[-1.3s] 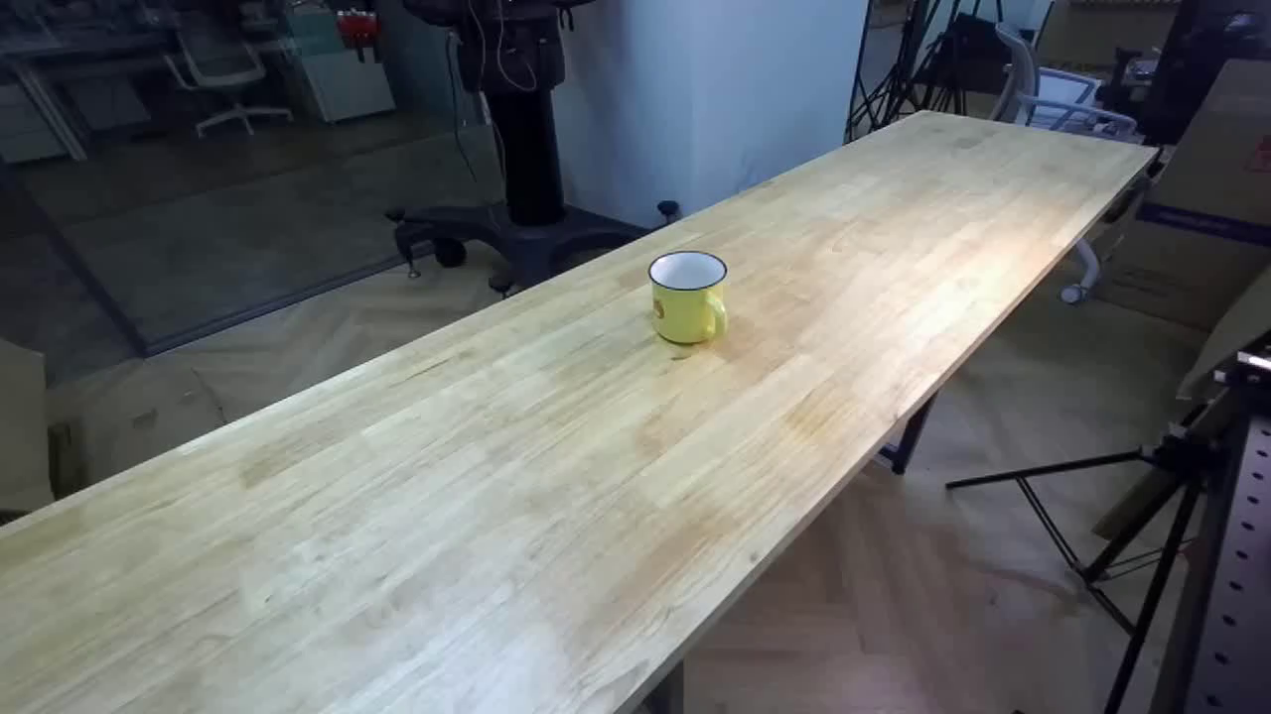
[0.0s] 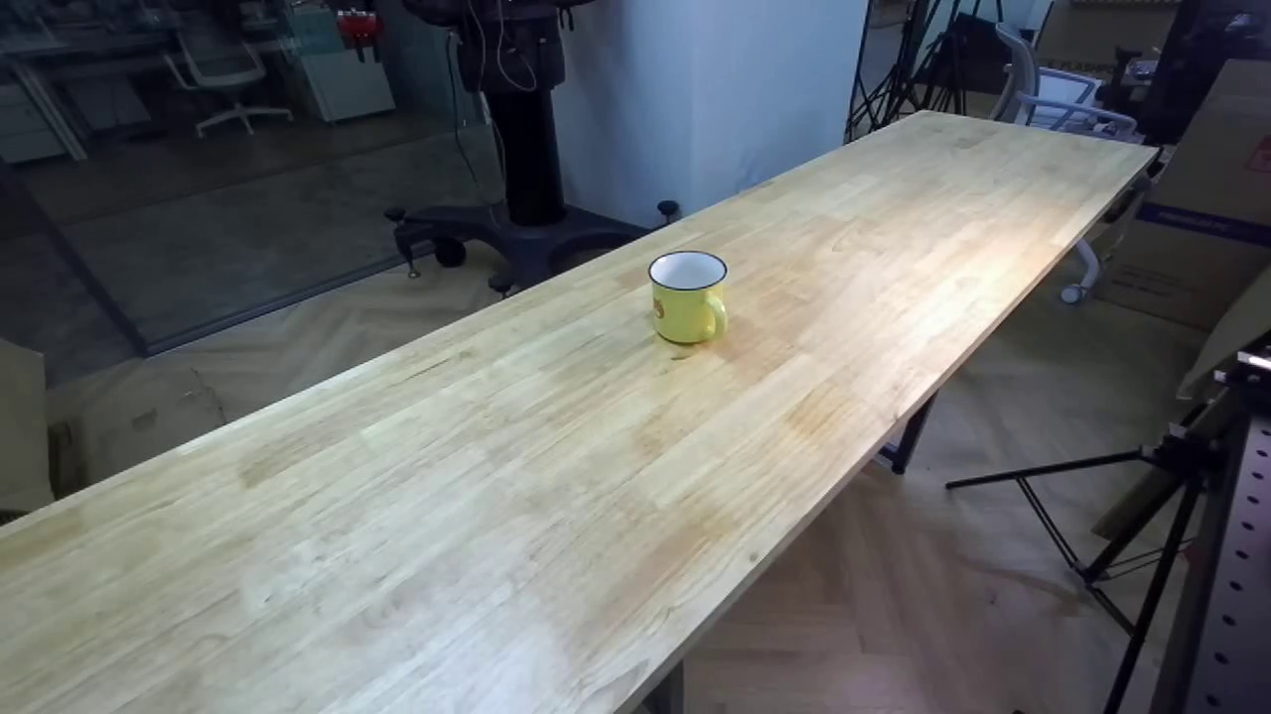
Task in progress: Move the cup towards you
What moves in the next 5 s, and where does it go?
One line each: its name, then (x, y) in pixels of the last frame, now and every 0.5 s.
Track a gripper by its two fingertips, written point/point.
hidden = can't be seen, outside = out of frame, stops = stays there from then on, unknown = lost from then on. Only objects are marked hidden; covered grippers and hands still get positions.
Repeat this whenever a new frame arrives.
gripper: outside (826, 63)/(765, 81) (794, 145)/(751, 166) (785, 158)/(742, 179) (779, 199)/(742, 228) (738, 230)/(705, 263) (705, 251)/(672, 284) (702, 269)/(670, 301) (706, 282)/(675, 314) (709, 293)/(687, 319) (703, 298)/(697, 308)

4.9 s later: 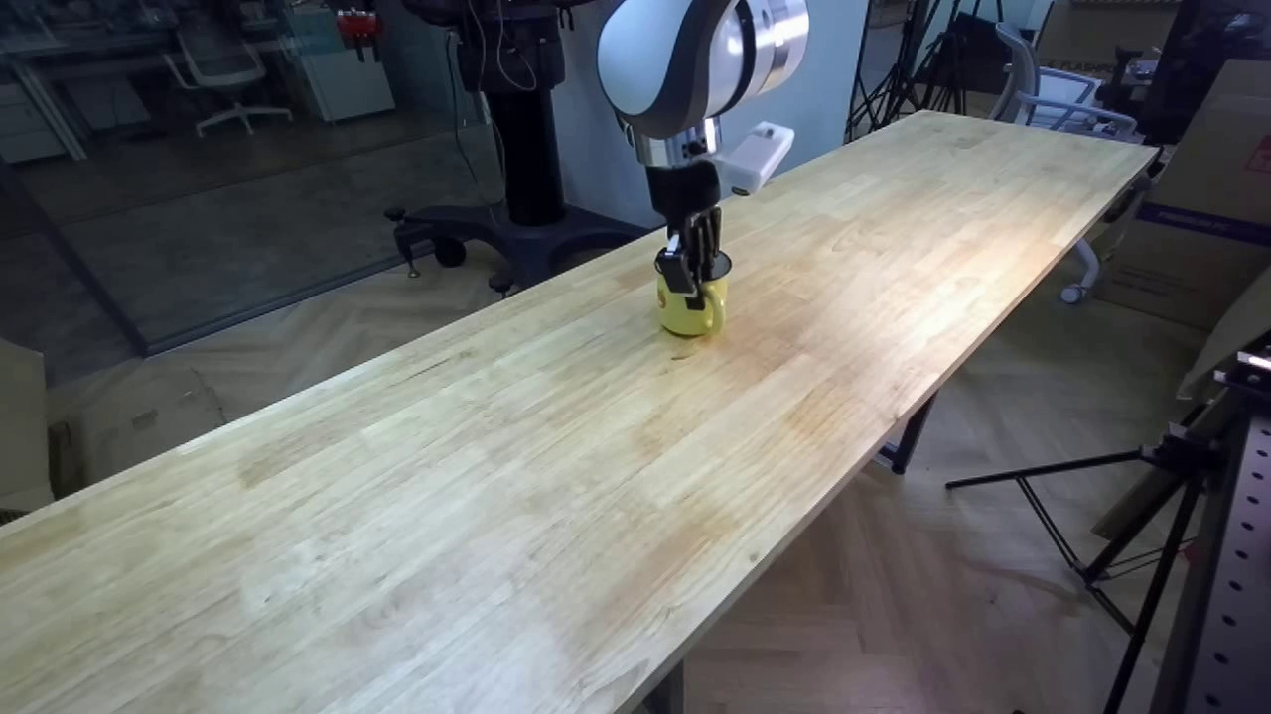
yellow mug: (693, 292) (708, 291) (723, 290) (748, 286) (786, 278) (805, 307) (832, 334) (841, 340) stops
gripper: (705, 298)/(697, 310) (703, 299)/(700, 304) (703, 300)/(701, 304) (751, 303)/(748, 307) (780, 290)/(777, 295) (791, 322)/(788, 328) (821, 345)/(817, 351) (832, 351)/(827, 357) (834, 339)/(822, 354) (835, 290)/(804, 329) (824, 235)/(782, 283)

